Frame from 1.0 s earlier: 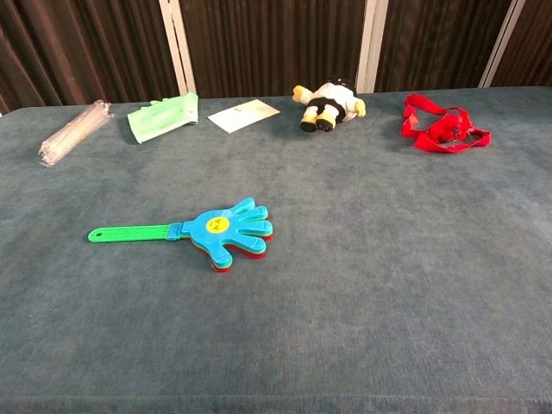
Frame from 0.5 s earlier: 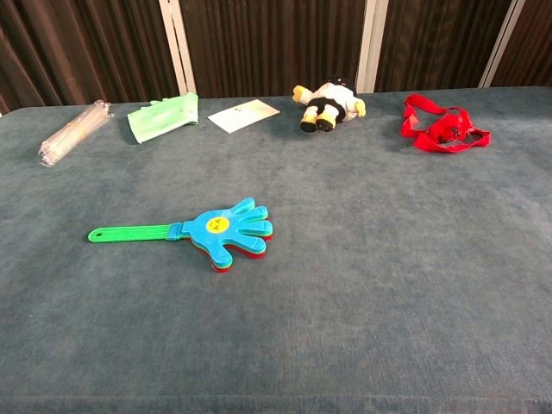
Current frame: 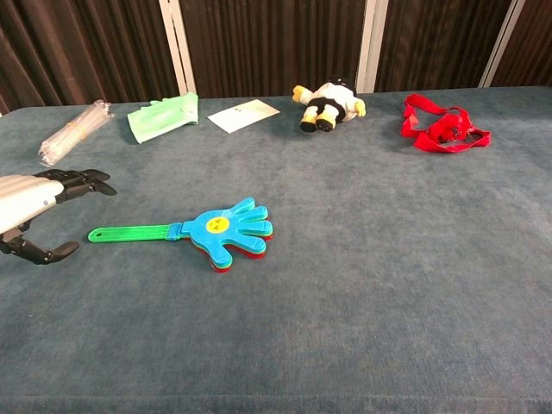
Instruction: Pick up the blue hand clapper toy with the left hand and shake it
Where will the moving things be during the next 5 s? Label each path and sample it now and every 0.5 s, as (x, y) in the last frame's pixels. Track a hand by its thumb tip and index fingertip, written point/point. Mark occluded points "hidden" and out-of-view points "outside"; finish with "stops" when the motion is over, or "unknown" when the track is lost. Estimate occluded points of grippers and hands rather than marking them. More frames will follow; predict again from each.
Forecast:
blue hand clapper toy: (200, 232) (200, 232) (200, 232) (201, 235) (202, 234) (209, 219) (212, 223) (190, 110) (102, 0) (210, 134) (119, 1)
left robot hand: (78, 244)/(116, 193) (109, 251)/(139, 217) (129, 251)/(153, 226) (134, 246)/(151, 228) (135, 241)/(151, 224) (141, 229)/(154, 213) (144, 235)/(158, 218) (115, 152)/(130, 130) (60, 53)/(74, 29) (127, 173)/(145, 148) (85, 35)/(83, 23)

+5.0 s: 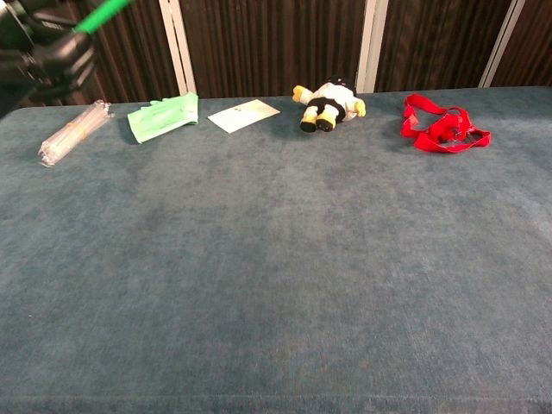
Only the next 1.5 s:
blue hand clapper toy: (119, 1) (229, 210) (233, 211) (225, 240)
left robot hand: (85, 35)/(83, 23) (150, 225)/(169, 206) (157, 223)/(175, 205) (139, 227)/(168, 182)

